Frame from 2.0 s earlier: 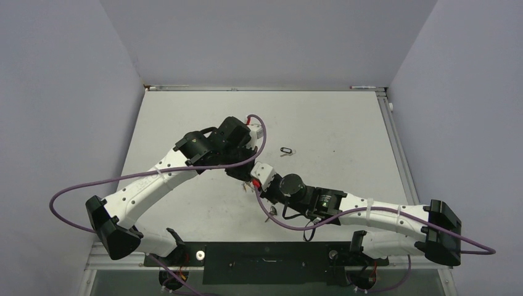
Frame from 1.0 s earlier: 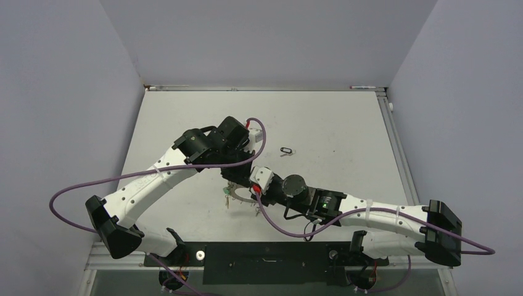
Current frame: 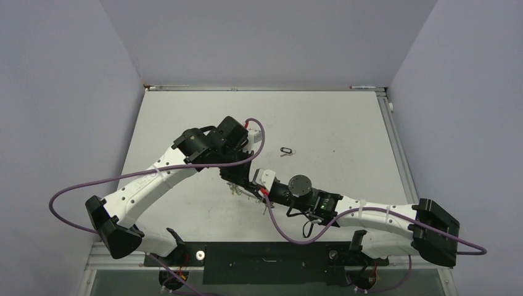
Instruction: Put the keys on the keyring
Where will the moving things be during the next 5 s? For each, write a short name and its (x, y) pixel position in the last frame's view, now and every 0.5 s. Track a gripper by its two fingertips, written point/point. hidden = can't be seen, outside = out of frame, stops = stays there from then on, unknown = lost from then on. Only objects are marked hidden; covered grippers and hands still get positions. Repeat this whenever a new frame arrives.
large metal keyring with tagged keys: (248, 192) (249, 193) (252, 193) (269, 182) (300, 174) (297, 180) (272, 208) (265, 215) (264, 218) stops
robot's left gripper: (247, 186)/(248, 187) (246, 186)/(250, 187) (242, 179)/(254, 183) (231, 149)/(251, 161) (248, 136)/(263, 153) (262, 140)/(266, 161) (255, 172)/(253, 186) (255, 185)/(252, 197) (257, 189)/(254, 197) (258, 190)/(256, 196) (257, 193)/(256, 197)
robot's right gripper: (245, 187)/(246, 183) (246, 188)/(247, 185) (249, 188)/(250, 186) (267, 175)/(269, 172) (301, 163)/(303, 161) (295, 171)/(296, 169) (266, 201)/(266, 198) (258, 207)/(257, 204) (256, 209)/(256, 207) stops

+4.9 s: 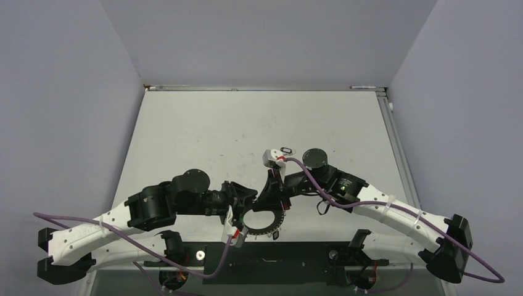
large metal keyring with tagged keys: (262, 218) (262, 219) (258, 211) (258, 212) (254, 209) (252, 208) (252, 205) (252, 203) (259, 196) (286, 176) (316, 156)
robot's left gripper: (257, 193)/(256, 197) (255, 196)/(255, 197) (255, 198)/(254, 200) (254, 200)/(254, 202) (252, 200)/(252, 203) (250, 198)/(250, 200) (250, 196)/(250, 198) (251, 192)/(250, 199) (244, 172)/(248, 196) (231, 142)/(249, 160) (253, 135)/(264, 147)
robot's right gripper: (253, 209)/(253, 206) (254, 209)/(254, 206) (259, 208)/(259, 190) (265, 210)/(265, 191) (254, 209)/(253, 201) (251, 203)/(251, 198) (250, 198)/(250, 194) (251, 196)/(251, 193) (259, 190)/(260, 187) (288, 162)/(290, 160) (335, 136)/(338, 135)

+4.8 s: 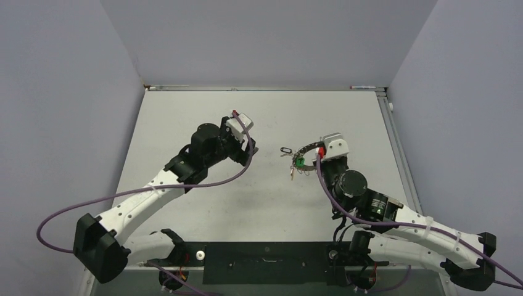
large metal keyring with tagged keys: (311, 157) (327, 155) (344, 155) (352, 154) (349, 153) (349, 155) (348, 156) (343, 155) (344, 154) (347, 156) (348, 155)
key with black tag: (286, 151) (286, 151) (286, 151) (286, 151) hidden hidden hidden (288, 162) hidden hidden hidden
robot's left gripper: (243, 135)/(258, 148) (275, 123)/(285, 130) (291, 141)/(301, 143) (289, 147)/(295, 148) (292, 149)/(298, 150) (295, 150)/(297, 151) (290, 158)/(292, 158) (279, 163)/(281, 163) (284, 165)/(293, 173) (291, 161)/(296, 166) (288, 164)/(291, 168)
robot's right gripper: (320, 142)/(322, 141) (344, 136)/(347, 136) (357, 140)/(360, 140) (363, 141)/(366, 141) (362, 142)/(366, 142) (360, 142)/(364, 142) (359, 142)/(363, 142) (354, 142)/(358, 141) (351, 143)/(354, 142) (358, 142)/(361, 141) (358, 142)/(361, 142)

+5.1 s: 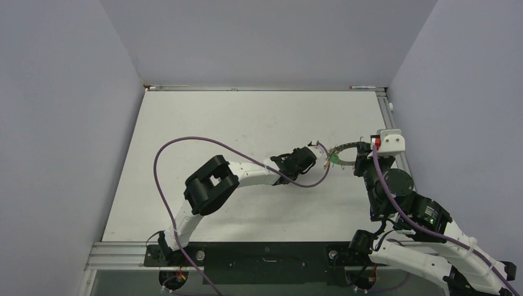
robot's left gripper: (288, 164)/(291, 168) (288, 163)/(291, 166) (289, 163)/(290, 164) (291, 165)/(292, 166) (288, 163)/(289, 163) (281, 163)/(289, 170) (283, 171)/(288, 179) (283, 170)/(287, 176) (282, 169)/(287, 176) (282, 166)/(287, 174) (283, 159)/(288, 166)

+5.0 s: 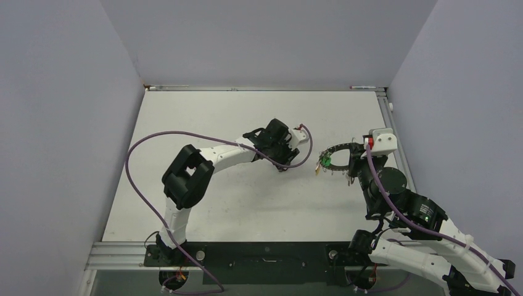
robot's left gripper: (283, 159)/(288, 166) (281, 166)/(285, 172) (282, 169)/(283, 170) (282, 170)/(282, 171) (281, 163)/(286, 169) (280, 169)/(285, 176) (283, 169)/(286, 175) (283, 171)/(285, 174) (284, 174)/(285, 175) (283, 176)/(284, 177) (280, 176)/(285, 186)
robot's right gripper: (350, 143)/(353, 143) (349, 143)/(352, 143) (347, 143)/(350, 143) (347, 143)/(350, 143) (346, 144)/(350, 143) (346, 144)/(350, 143) (346, 144)/(350, 143) (346, 144)/(350, 143) (346, 144)/(349, 144) (343, 145)/(346, 144) (338, 148)/(341, 147)

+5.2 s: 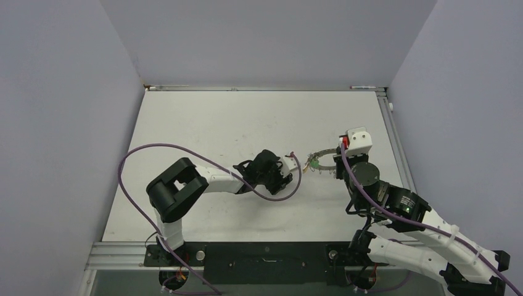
large metal keyring with tagged keys: (327, 159) (328, 161) (328, 160) (326, 160) (319, 160) (293, 165) (273, 176) (264, 184) (261, 187) stops
key with black tag: hidden hidden hidden (284, 181) (279, 173) (259, 173) (252, 178) (254, 181) stops
robot's left gripper: (280, 177)/(285, 187) (285, 177)/(288, 183) (286, 180)/(286, 181) (282, 173)/(282, 174) (278, 165)/(279, 166) (258, 163)/(259, 164) (247, 165)/(248, 167) (255, 173)/(256, 175) (257, 172)/(258, 174) (257, 170)/(258, 172) (256, 167)/(257, 169)
robot's right gripper: (338, 149)/(341, 148) (337, 150)/(340, 149) (337, 150)/(340, 149) (337, 150)/(340, 149) (329, 149)/(332, 148) (300, 153)/(302, 151) (275, 164)/(276, 161) (264, 174)/(265, 172) (261, 178)/(262, 176) stops

